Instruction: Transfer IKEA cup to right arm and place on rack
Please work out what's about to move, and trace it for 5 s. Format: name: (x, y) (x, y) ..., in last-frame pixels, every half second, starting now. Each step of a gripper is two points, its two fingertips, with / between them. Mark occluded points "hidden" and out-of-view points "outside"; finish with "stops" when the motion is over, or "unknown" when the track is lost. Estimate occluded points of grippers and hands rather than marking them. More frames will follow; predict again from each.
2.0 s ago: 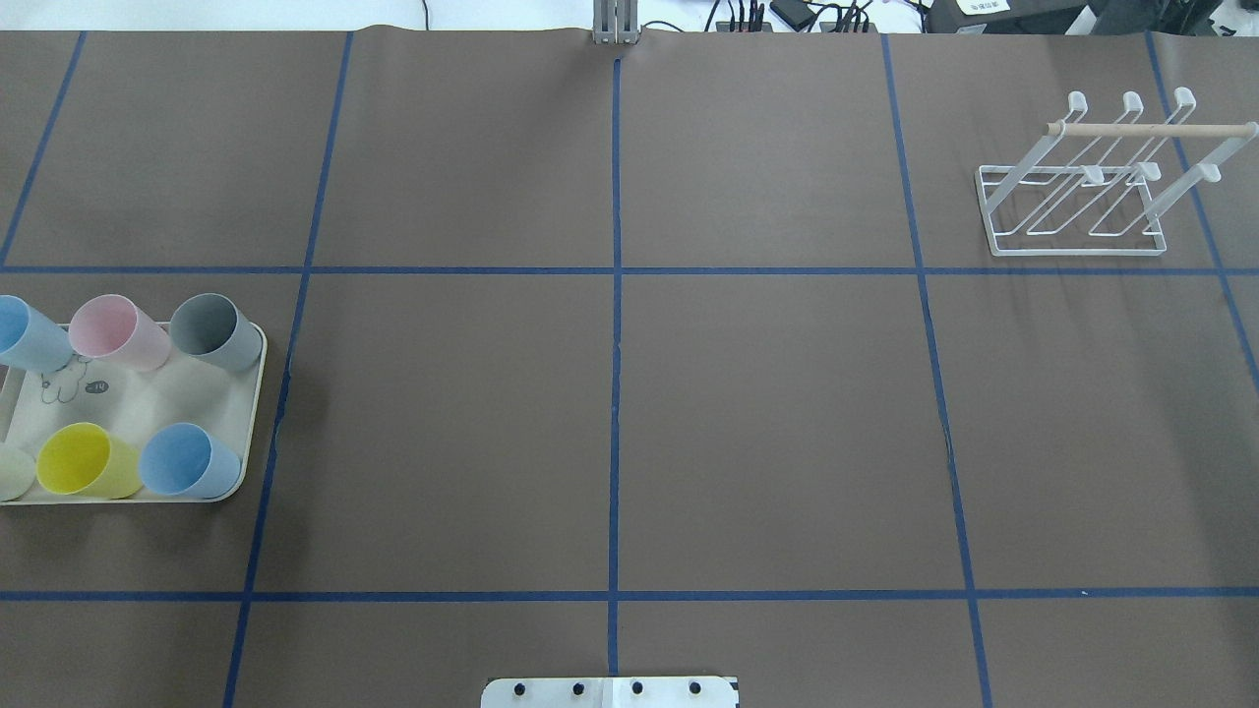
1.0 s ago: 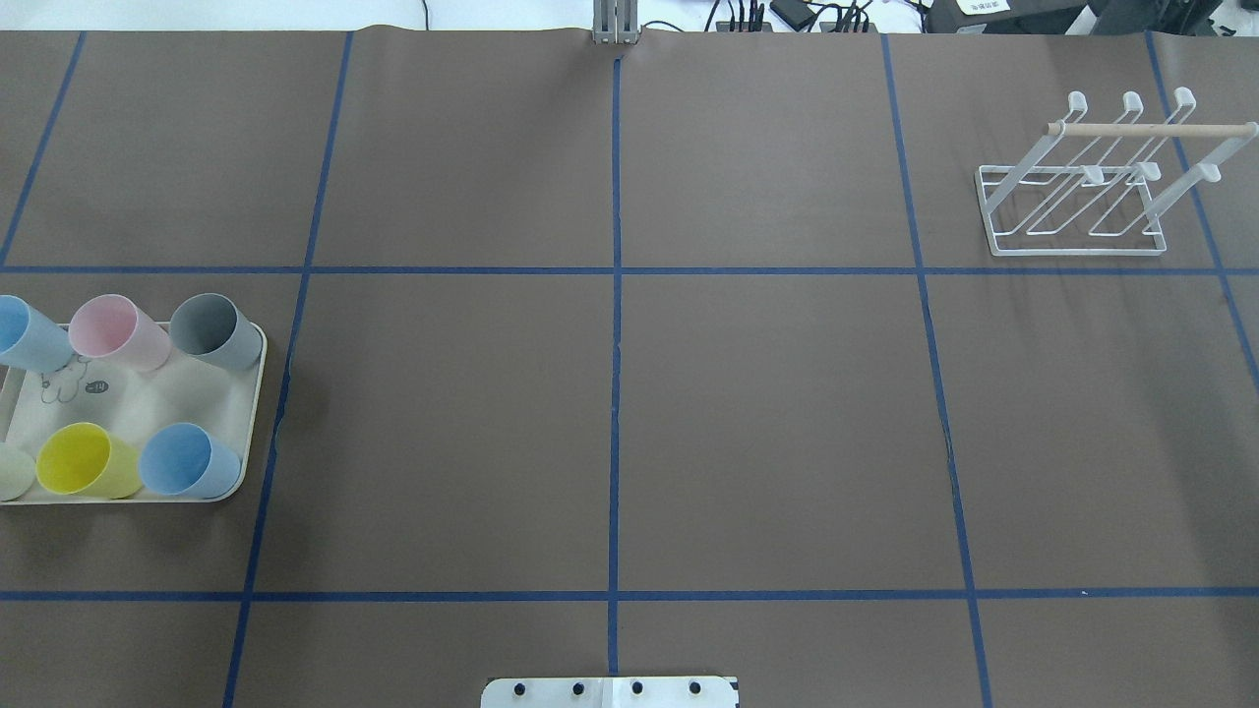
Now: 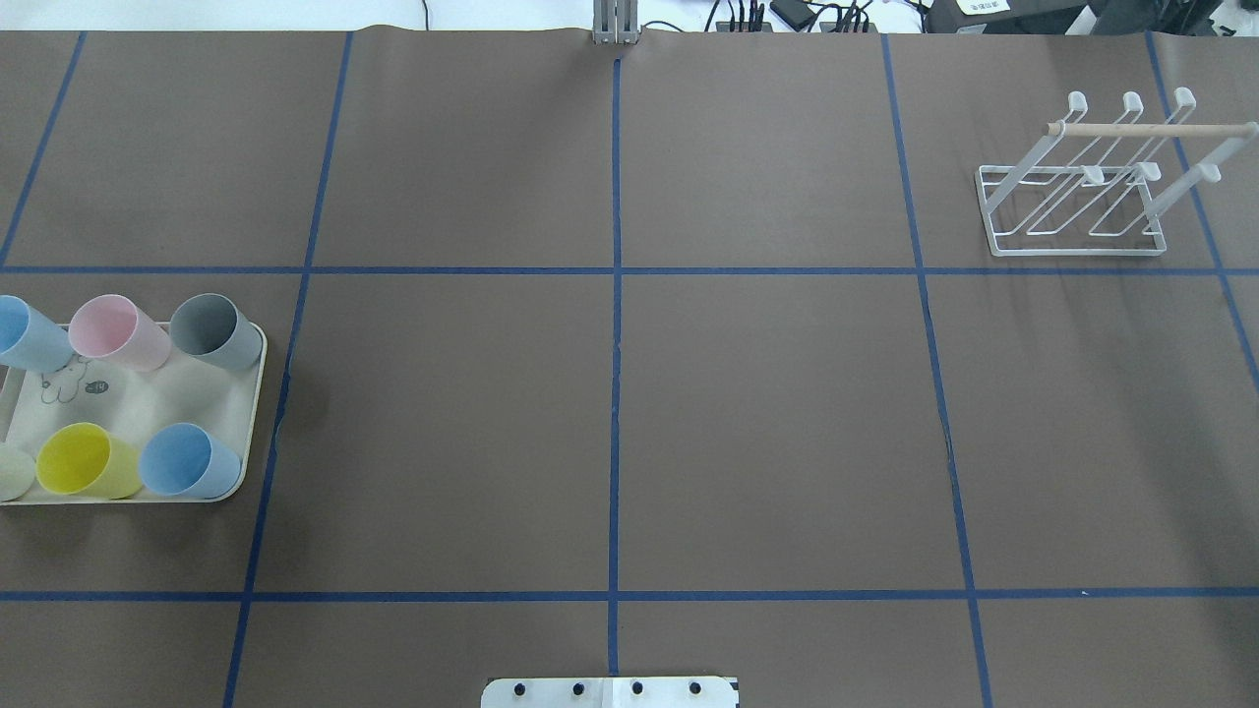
light blue cup: (28, 336) (28, 336) (28, 336) (28, 336) (28, 336) (28, 336) (27, 335) (15, 303) (3, 271) (87, 231) (199, 189)
robot's left gripper: outside outside outside outside outside outside outside/(3, 330) outside outside outside (139, 147)/(141, 147)
robot's right gripper: outside outside outside (1161, 305)/(1219, 283) (1127, 319)/(1187, 299) (1126, 321)/(1187, 300) (1126, 320)/(1188, 300) (1126, 320)/(1187, 299) (1078, 287)/(1134, 259) (958, 240)/(998, 195) (834, 269)/(868, 207)

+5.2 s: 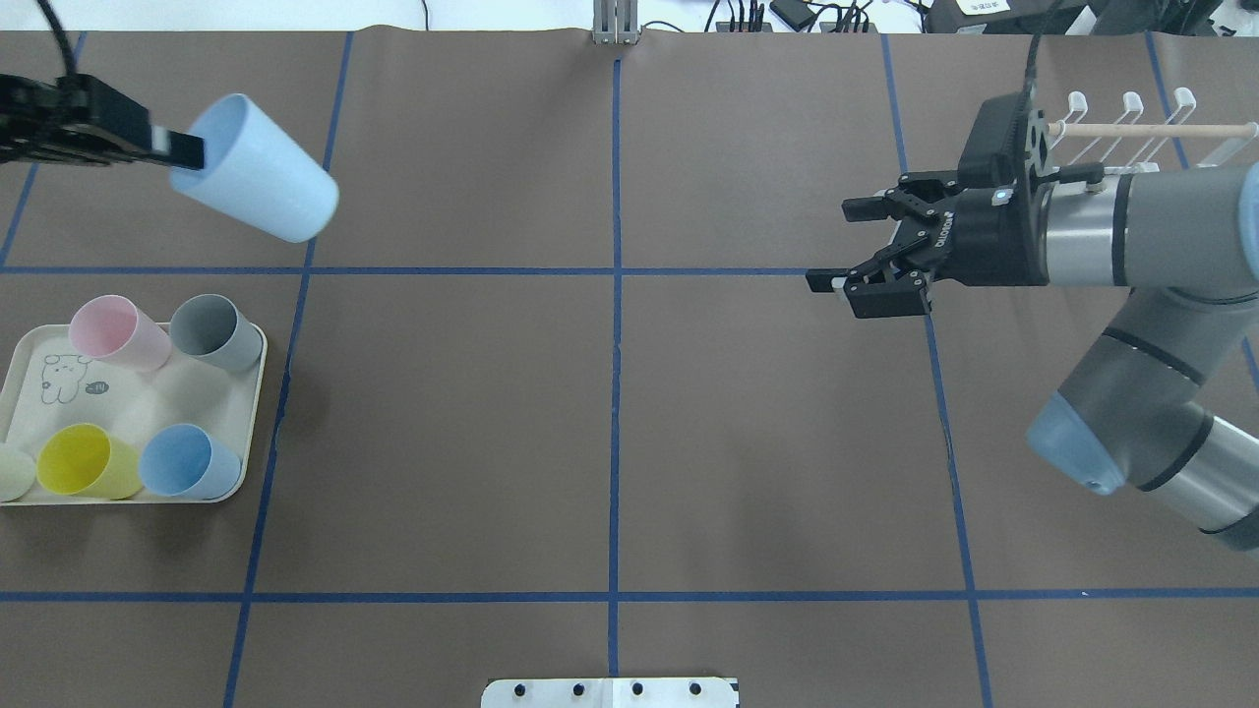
light blue cup: (254, 169) (531, 240) (591, 259) (616, 270) (641, 281) (640, 284) (641, 292) (641, 296) (649, 291) (727, 198) (843, 89)
robot's left gripper: (303, 178)/(305, 177) (499, 243)/(501, 242) (556, 264)/(558, 263) (565, 271)/(567, 270) (587, 281)/(589, 280) (588, 284)/(590, 284) (591, 291)/(593, 290) (592, 292)/(597, 290) (535, 265)/(596, 241) (386, 234)/(468, 231) (104, 176)/(185, 213)
robot's right gripper: (775, 291)/(804, 223) (704, 341)/(727, 263) (677, 352)/(699, 271) (669, 359)/(688, 273) (657, 367)/(676, 280) (653, 370)/(671, 286) (651, 367)/(668, 288) (648, 358)/(663, 295) (655, 356)/(670, 294) (700, 279)/(722, 226) (848, 141)/(876, 87)

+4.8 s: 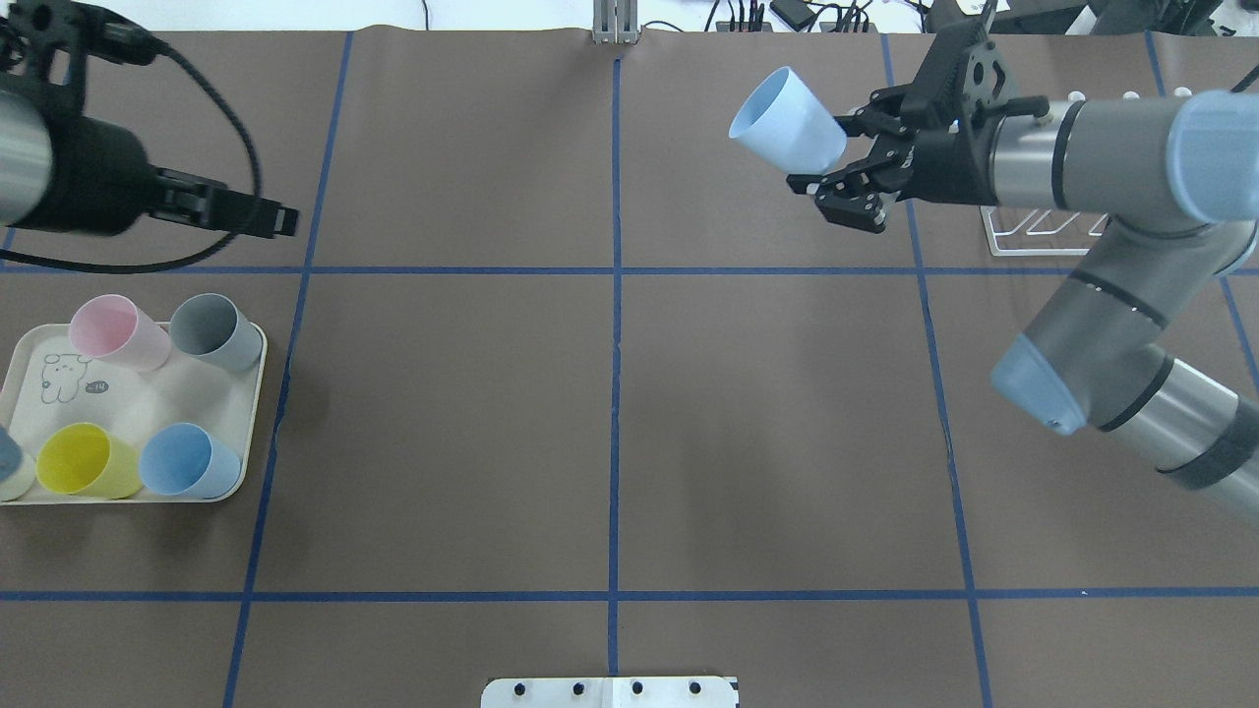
light blue cup: (789, 124) (951, 37) (1192, 10) (1204, 24) (1206, 39) (1189, 56) (1172, 73) (1158, 80) (1145, 85) (1139, 86) (1130, 92)
robot's left gripper: (216, 202)/(297, 224) outside/(13, 205) outside stops
robot's right gripper: (788, 185)/(815, 134) (976, 71)/(1001, 8) (1251, 6)/outside outside outside (1249, 60)/(1210, 19) (1233, 67)/(1193, 28) (1220, 76)/(1180, 38) (1209, 79)/(1170, 42) (1205, 79)/(1166, 43) (1198, 83)/(1159, 46)

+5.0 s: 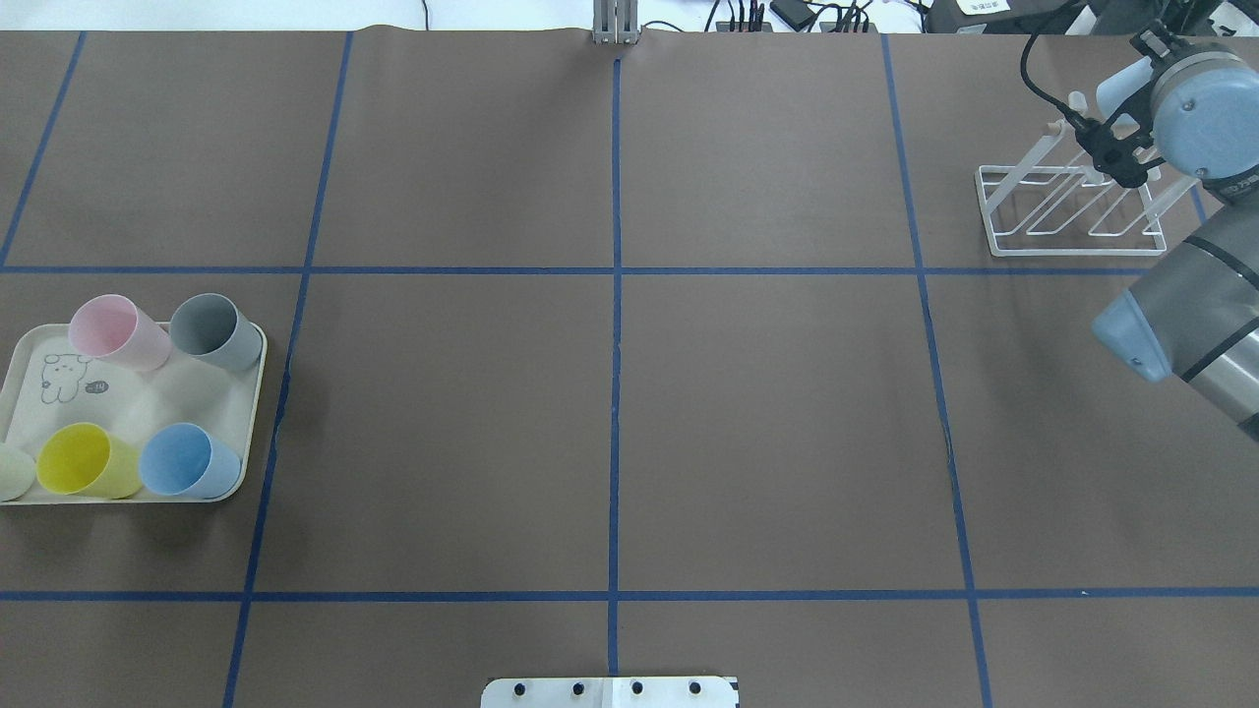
light blue cup: (1131, 90) (1118, 108) (1109, 120) (1109, 120) hidden hidden hidden (1109, 120) stops
pink cup: (120, 332) (120, 332) (120, 332) (120, 332) (120, 332) (120, 332) (120, 332) (118, 330) (109, 320) (101, 310) (95, 295)
robot's left gripper: outside outside outside outside outside outside/(25, 275) (16, 282)/(82, 302) (56, 303)/(98, 317) (82, 314)/(96, 319) (89, 314)/(91, 315) (41, 271)/(42, 271)
robot's right gripper: (1198, 83)/(1160, 46) (1197, 84)/(1156, 44) (1193, 77)/(1150, 34) (1130, 76)/(1103, 11) (1039, 141)/(1058, 48) (917, 220)/(961, 142) (894, 240)/(939, 164) (895, 239)/(940, 163) (895, 239)/(940, 164) (894, 239)/(939, 164) (880, 250)/(922, 174)

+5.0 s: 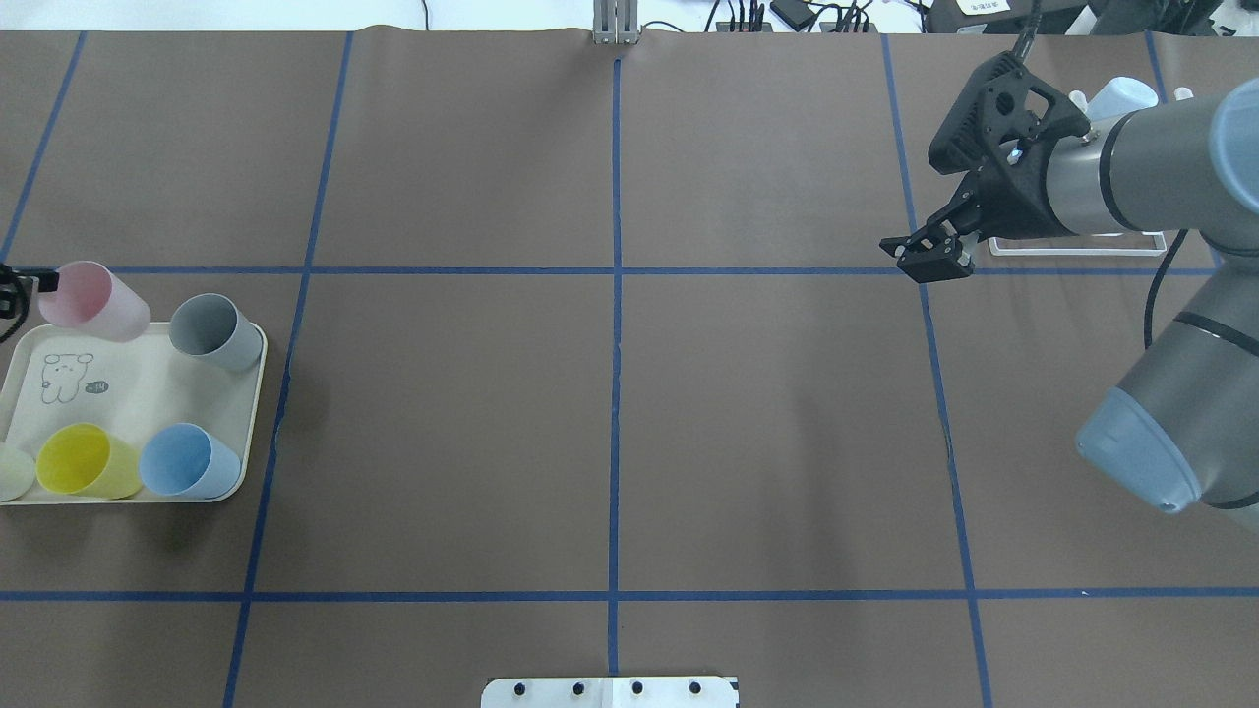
pink cup: (92, 301) (120, 233) (267, 217) (442, 248) (526, 283) (554, 302) (568, 317) (572, 325) (575, 329) (588, 313) (640, 251)
robot's left gripper: (48, 277)/(50, 277) (16, 200)/(17, 201) (205, 190)/(207, 190) (415, 252)/(416, 251) (464, 274)/(466, 273) (499, 292)/(500, 292) (515, 315)/(517, 314) (520, 322)/(521, 322) (516, 326)/(526, 322) (439, 313)/(496, 296) (227, 279)/(307, 289)
robot's right gripper: (883, 248)/(926, 173) (808, 272)/(843, 194) (702, 327)/(733, 249) (623, 359)/(655, 275) (582, 391)/(615, 302) (571, 402)/(605, 312) (571, 401)/(604, 311) (571, 399)/(604, 311) (569, 383)/(594, 319) (576, 370)/(602, 307) (649, 289)/(679, 233)

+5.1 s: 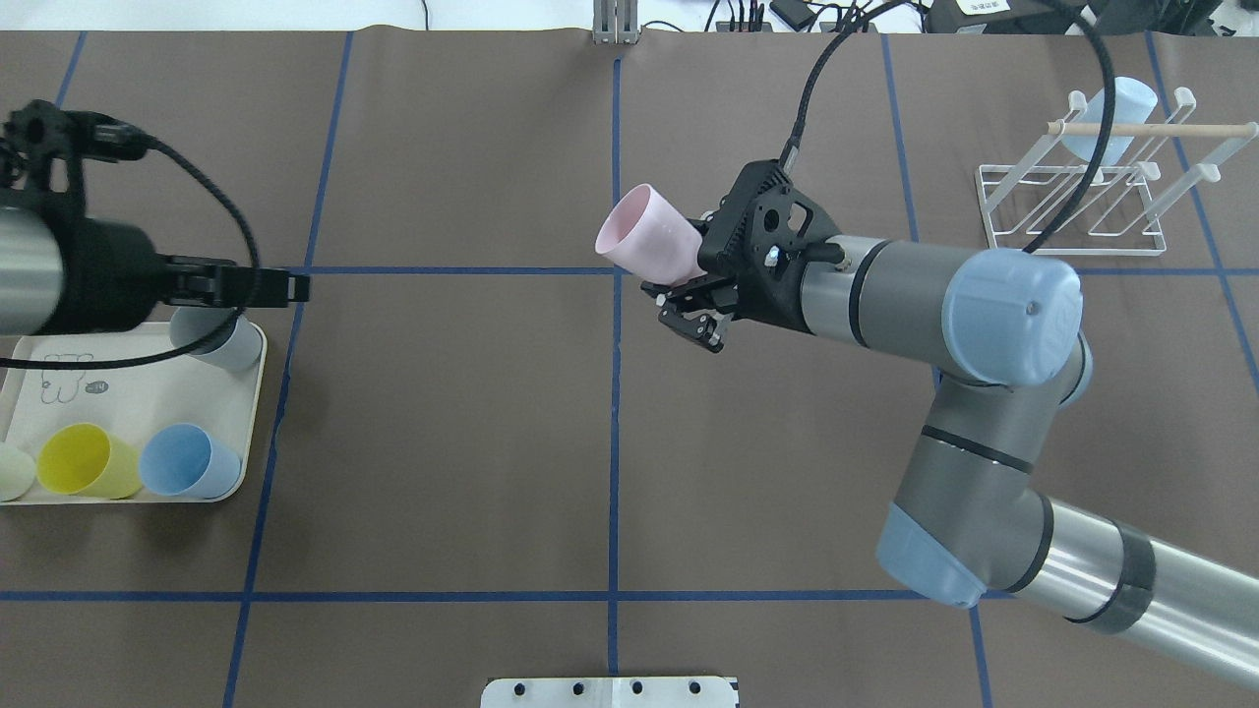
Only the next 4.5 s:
pink cup: (651, 238) (879, 146) (1187, 87) (1229, 116) (1205, 117) (1192, 129) (1188, 146) (1188, 155) (1179, 160) (1176, 162)
robot's left gripper: (177, 267)/(258, 283) outside/(17, 246) outside stops
robot's right gripper: (674, 273)/(704, 217) (890, 192)/(911, 123) (1211, 134)/(1204, 59) outside outside/(1248, 76) (1239, 148)/(1211, 95) (1226, 164)/(1198, 114) (1227, 173)/(1198, 123) (1217, 179)/(1187, 131) (1217, 178)/(1186, 131)

